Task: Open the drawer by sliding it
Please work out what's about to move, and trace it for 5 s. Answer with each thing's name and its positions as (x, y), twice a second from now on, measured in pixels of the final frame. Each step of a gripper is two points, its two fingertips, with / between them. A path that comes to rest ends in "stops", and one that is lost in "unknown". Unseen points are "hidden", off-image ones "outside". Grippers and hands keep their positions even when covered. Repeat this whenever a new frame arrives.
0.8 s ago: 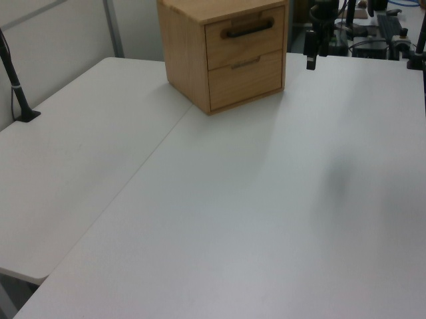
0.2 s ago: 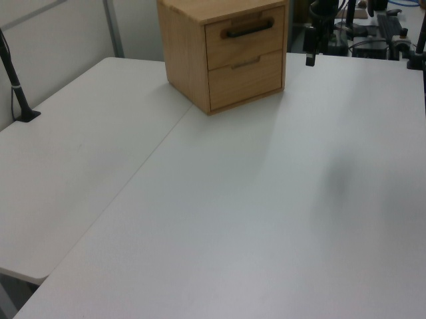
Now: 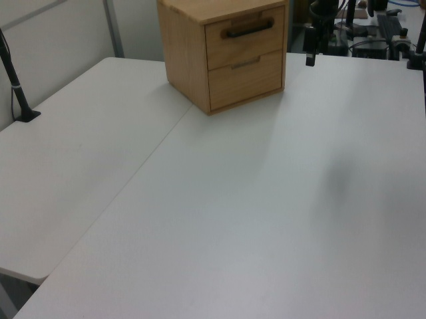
wooden drawer with black handle: (234, 31) (234, 31) (234, 31) (234, 31) (234, 31) (234, 31) (234, 31) (234, 31) (237, 33) (244, 39) (248, 42)
gripper: (321, 54)/(310, 66) (309, 54)/(306, 67) (278, 33)/(279, 51) (265, 23)/(269, 45) (256, 14)/(263, 39) (252, 22)/(259, 40) (253, 28)/(258, 40) (253, 29)/(255, 33) (255, 30)/(257, 35) (265, 37)/(267, 41) (267, 42)/(269, 46)

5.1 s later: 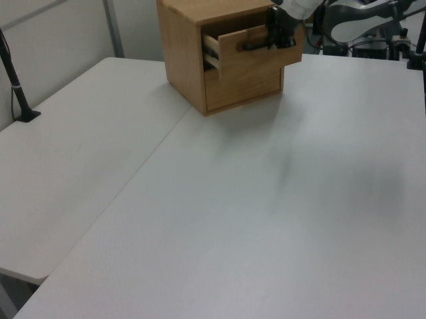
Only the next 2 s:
gripper: (265, 41)/(268, 47) (267, 30)/(279, 54) (296, 35)/(301, 54) (317, 50)/(308, 65) unknown

